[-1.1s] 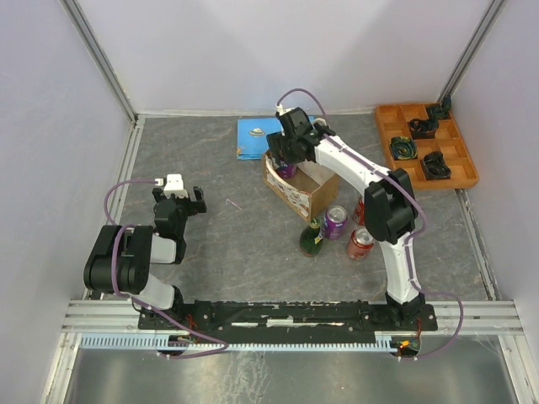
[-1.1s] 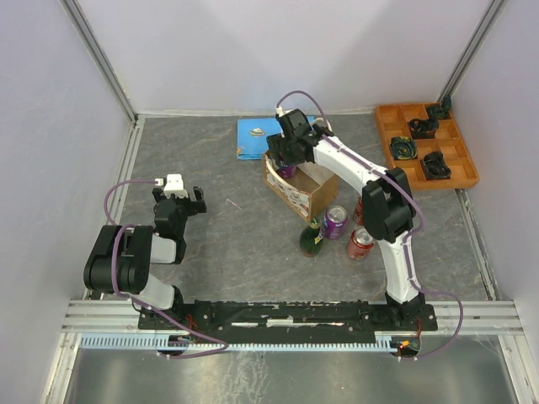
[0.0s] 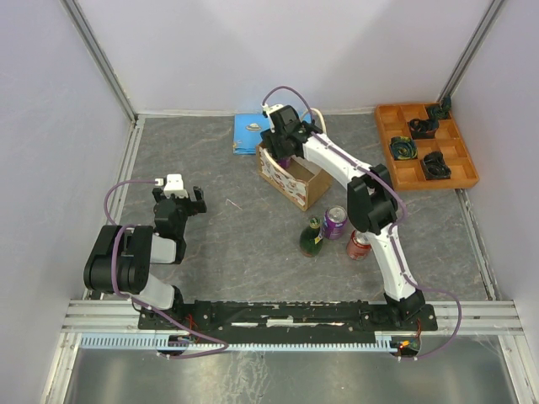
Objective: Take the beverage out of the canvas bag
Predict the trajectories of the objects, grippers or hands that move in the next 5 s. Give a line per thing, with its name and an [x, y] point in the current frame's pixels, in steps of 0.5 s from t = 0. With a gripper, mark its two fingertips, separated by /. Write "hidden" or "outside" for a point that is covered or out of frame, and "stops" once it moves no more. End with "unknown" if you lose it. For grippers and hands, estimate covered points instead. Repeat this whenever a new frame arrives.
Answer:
purple soda can: [284, 157] hidden [273, 166] hidden hidden hidden hidden [340, 187] stops
printed canvas bag: [295, 169] [292, 172] [284, 174] stops
robot's right gripper: [274, 156]/[291, 149] [268, 166]/[283, 157] [260, 174]/[274, 163] [270, 134]/[287, 122] [330, 121]/[355, 113] [337, 171]/[358, 166] [335, 180]/[356, 178] [333, 184]/[352, 183] [333, 186]/[353, 185] [333, 176]/[360, 175] [366, 151]/[395, 154]

